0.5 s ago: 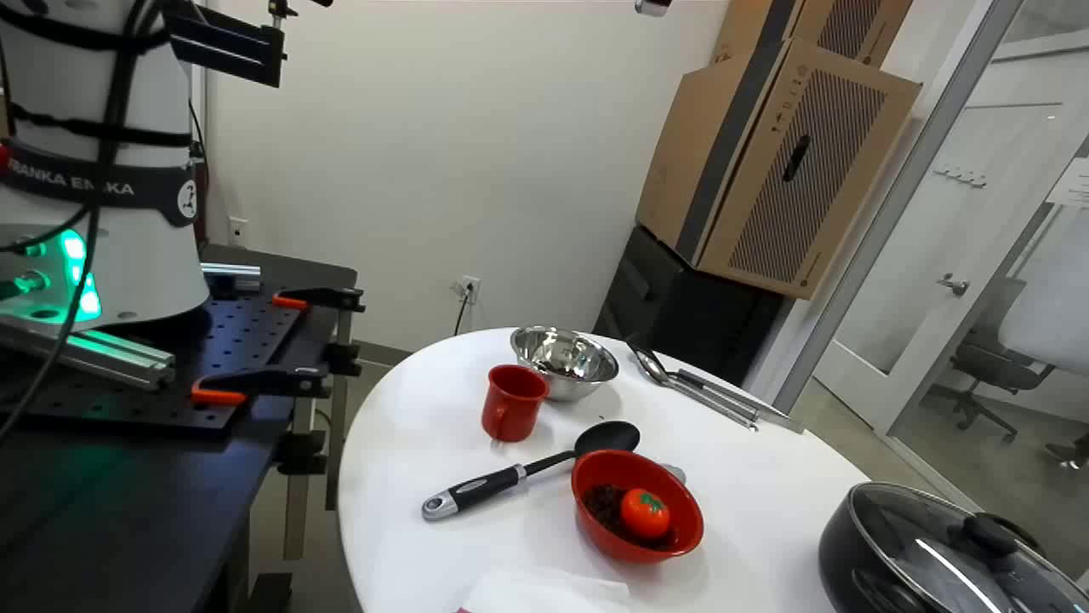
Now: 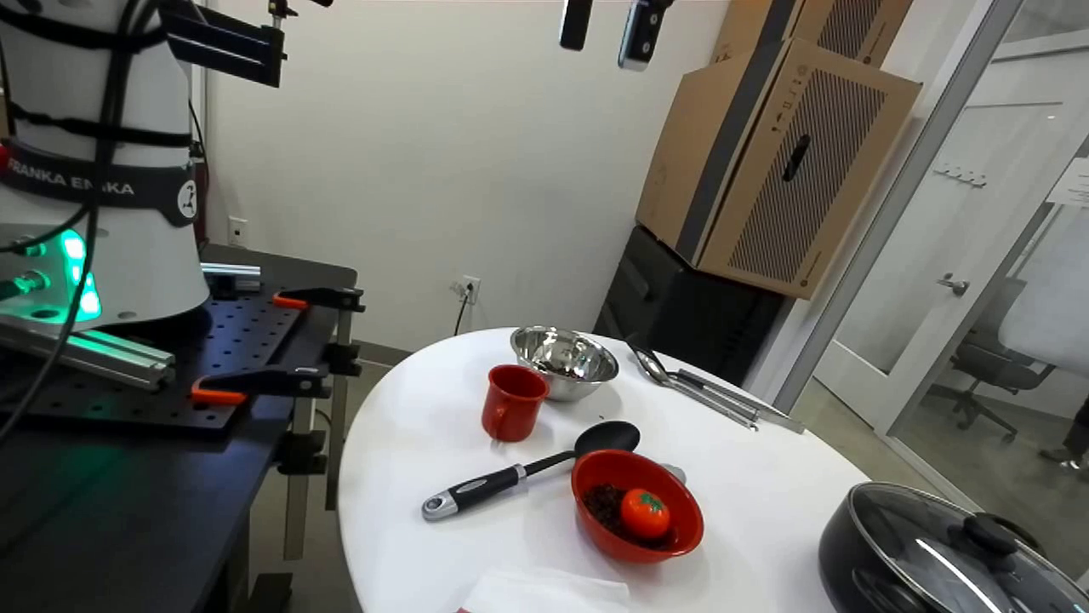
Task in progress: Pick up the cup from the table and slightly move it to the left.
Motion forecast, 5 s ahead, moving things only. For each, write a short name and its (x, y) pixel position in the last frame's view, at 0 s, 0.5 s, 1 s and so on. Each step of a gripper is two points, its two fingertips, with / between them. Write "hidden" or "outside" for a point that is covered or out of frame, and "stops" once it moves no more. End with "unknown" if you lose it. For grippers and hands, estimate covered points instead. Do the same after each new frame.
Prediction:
red cup: (514, 402) (514, 402) (514, 402) (514, 402) (514, 402) (514, 402) (514, 402) (514, 402) (511, 402) (492, 378) (468, 346)
gripper: (631, 69)/(573, 53) (606, 203)/(561, 177) (627, 241)/(587, 213) (585, 267)/(549, 235) (516, 317)/(484, 282) (518, 355)/(483, 323) (538, 384)/(506, 353) (543, 402)/(519, 371) (530, 415)/(518, 398) (522, 410)/(521, 407) (488, 365)/(486, 363)

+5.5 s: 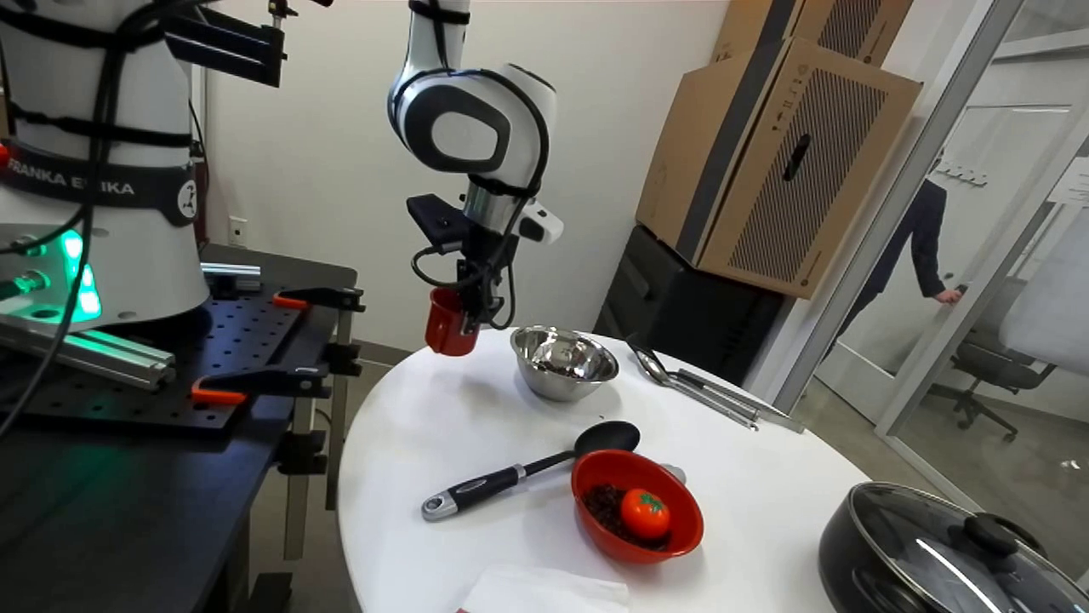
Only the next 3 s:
red cup: (453, 322) (462, 321) (465, 323) (465, 328) (466, 332) stops

